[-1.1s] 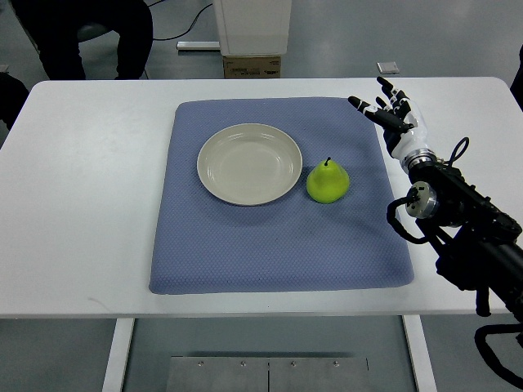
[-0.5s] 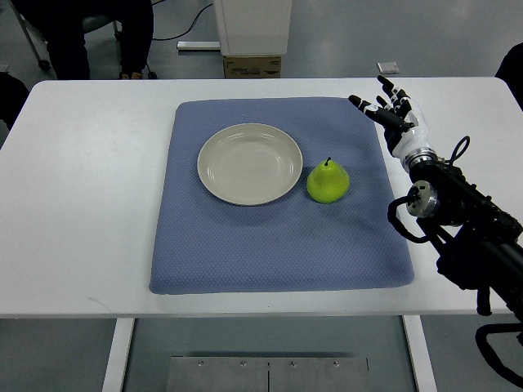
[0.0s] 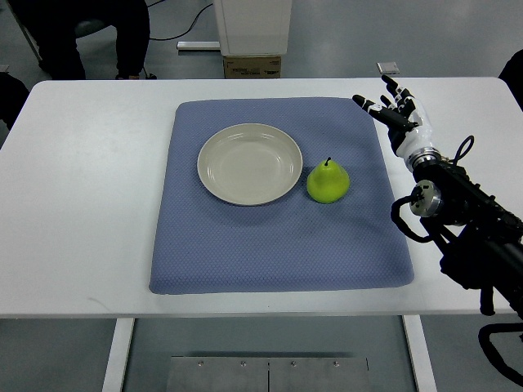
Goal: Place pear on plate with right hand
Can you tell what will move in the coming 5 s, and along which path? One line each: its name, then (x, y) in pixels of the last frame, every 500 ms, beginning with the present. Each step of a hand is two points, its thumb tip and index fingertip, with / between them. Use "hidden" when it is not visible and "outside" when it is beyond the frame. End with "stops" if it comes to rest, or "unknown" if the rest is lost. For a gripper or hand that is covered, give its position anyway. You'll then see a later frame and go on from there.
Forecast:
black and white robot hand: (354, 97)/(382, 77) (357, 95)/(387, 74) (361, 95)/(391, 74) (365, 86)/(396, 63) (350, 93)/(378, 53) (326, 146)/(341, 93) (322, 152)/(333, 99) (328, 149)/(339, 92) (324, 174)/(333, 118) (308, 194)/(317, 142) (305, 196)/(313, 150)

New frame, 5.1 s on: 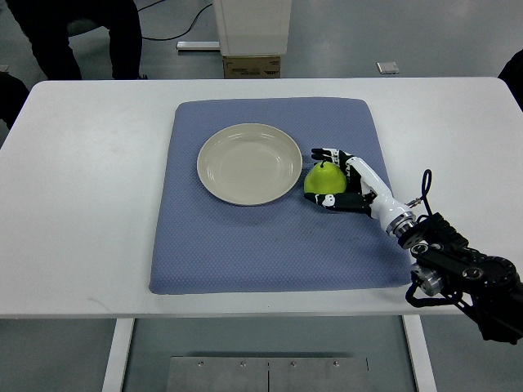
green pear: (325, 184) (313, 139) (283, 115) (272, 117) (273, 149) (272, 166) (270, 176) stops
black and white robot hand: (305, 196)/(312, 151) (292, 145)/(299, 103) (260, 122)/(266, 78) (248, 125)/(254, 82) (251, 155)/(255, 115) (252, 165)/(256, 120) (252, 168)/(257, 117) (246, 168)/(251, 116) (245, 171)/(249, 116) (274, 156)/(281, 103) (316, 127)/(331, 83)

